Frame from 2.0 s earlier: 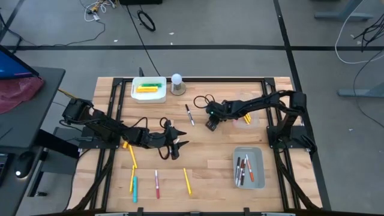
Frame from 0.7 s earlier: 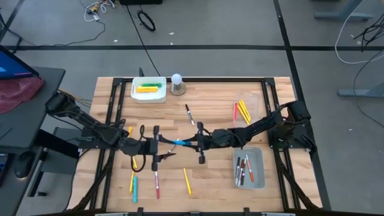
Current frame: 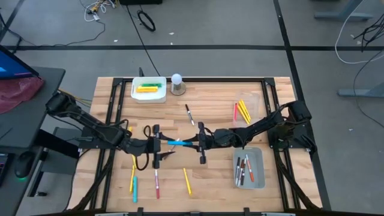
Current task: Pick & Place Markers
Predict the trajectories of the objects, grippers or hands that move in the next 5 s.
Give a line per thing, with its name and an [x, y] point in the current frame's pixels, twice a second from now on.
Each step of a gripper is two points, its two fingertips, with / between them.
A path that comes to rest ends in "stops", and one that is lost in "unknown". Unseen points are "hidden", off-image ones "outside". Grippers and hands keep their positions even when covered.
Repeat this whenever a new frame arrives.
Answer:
blue highlighter: [179, 143] [180, 144] [156, 113] hidden [149, 94] [153, 94] [152, 94] stops
robot's left gripper: [175, 140]/[175, 152] [176, 143]/[176, 146] [157, 117]/[159, 120] [143, 92]/[145, 94] [146, 92]/[149, 93] [147, 90]/[151, 93] [145, 81]/[151, 85] [170, 111]/[172, 117] [172, 121]/[174, 128] stops
robot's right gripper: [183, 145]/[183, 142] [183, 145]/[183, 143] [189, 136]/[191, 129] [188, 137]/[190, 130] [188, 137]/[190, 130] [188, 137]/[190, 130] [189, 137]/[190, 130] [196, 134]/[199, 128] [189, 125]/[193, 118] [191, 118]/[193, 115] [202, 126]/[202, 126]

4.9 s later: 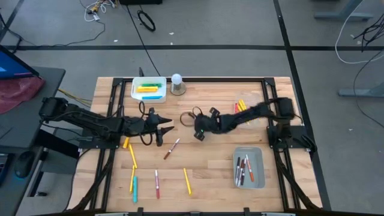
robot's left gripper: [172, 121]/[174, 127] [172, 122]/[174, 129] [172, 121]/[174, 128] [172, 120]/[174, 126] [172, 120]/[174, 126] [173, 120]/[175, 126] [174, 130]/[175, 138] [164, 140]/[167, 147] [134, 139]/[140, 142] [129, 137]/[136, 139] [128, 135]/[135, 136]
robot's right gripper: [200, 122]/[200, 121] [238, 161]/[238, 160] [263, 162]/[263, 161] [254, 162]/[253, 161] [249, 157]/[243, 153] [226, 154]/[226, 146] [198, 150]/[199, 144] [197, 151]/[196, 144] stops

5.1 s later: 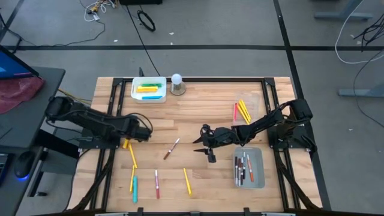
yellow highlighter: [127, 137] [128, 137] [130, 137] [133, 136] [147, 132] [147, 130] [144, 129] hidden [152, 87] hidden hidden
pink-capped marker: [157, 184] [157, 184] [157, 184] [157, 184] [157, 184] [158, 184] [159, 184] [161, 184] [168, 183] [174, 181] [181, 178]
teal highlighter: [135, 189] [135, 189] [135, 189] [136, 189] [140, 188] [146, 188] [152, 187] [157, 186] stops
robot's left gripper: [128, 134]/[135, 135] [127, 130]/[134, 131] [130, 128]/[135, 129] [137, 127]/[139, 128] [154, 122]/[157, 124] [151, 123]/[155, 127] [146, 131]/[148, 133] [150, 114]/[151, 116] [147, 87]/[148, 89] [150, 91]/[150, 94] [144, 83]/[145, 91]

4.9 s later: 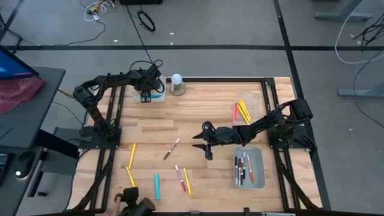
brown-capped marker: [172, 149] [172, 149] [172, 149] [172, 149] [173, 149] [176, 149] [180, 147] [184, 146] [188, 145] [198, 147] hidden
robot's left gripper: [146, 85]/[147, 92] [149, 78]/[153, 87] [174, 113]/[176, 121] [171, 133]/[173, 139] [170, 148]/[171, 154] [169, 145]/[170, 149] [175, 145]/[175, 147] [183, 146]/[183, 148] [183, 145]/[184, 147] [185, 142]/[185, 147] [185, 139]/[186, 149]
robot's right gripper: [192, 145]/[193, 138] [192, 145]/[192, 138] [192, 145]/[192, 138] [192, 145]/[193, 138] [192, 144]/[192, 137] [192, 144]/[192, 137] [192, 145]/[193, 138] [192, 149]/[191, 141] [191, 146]/[191, 143] [197, 146]/[197, 145] [237, 147]/[237, 146]

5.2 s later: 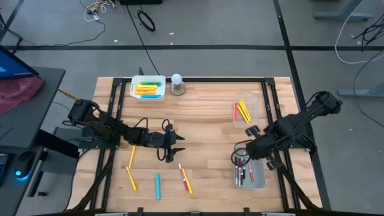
brown-capped marker: hidden [245, 169] [239, 171] stops
robot's left gripper: [185, 139]/[186, 149] [185, 139]/[186, 148] [185, 135]/[186, 143] [185, 135]/[186, 143] [185, 135]/[186, 143] [185, 150]/[183, 159] [173, 169]/[170, 178] [177, 167]/[174, 176] [186, 172]/[183, 181] [182, 168]/[179, 176] [178, 171]/[176, 177]
robot's right gripper: [255, 153]/[254, 152] [258, 165]/[257, 164] [251, 165]/[249, 164] [246, 159]/[241, 153] [218, 152]/[218, 144] [205, 138]/[207, 131] [206, 141]/[207, 134] [206, 141]/[207, 134] [206, 147]/[206, 141] stops

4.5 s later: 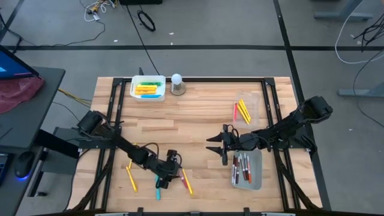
pink-capped marker: [182, 176] [179, 178] [176, 180] [180, 174] [189, 162] [199, 150] [199, 154] [206, 158] hidden hidden [243, 167]
thin yellow pen: [187, 181] [190, 178] [193, 175] stops
robot's left gripper: [182, 168]/[179, 176] [178, 171]/[176, 177] [174, 177]/[173, 179] [177, 176]/[176, 177] [195, 150]/[195, 152] [195, 150]/[195, 152] [195, 151]/[195, 153] [195, 152]/[195, 161] [195, 151]/[194, 160] stops
robot's right gripper: [206, 147]/[206, 141] [206, 147]/[206, 141] [206, 147]/[206, 141] [207, 148]/[207, 141] [205, 153]/[205, 146] [204, 154]/[203, 144] [199, 156]/[198, 153] [211, 162]/[211, 161] [242, 162]/[243, 161] [239, 167]/[240, 165] [236, 166]/[237, 163]

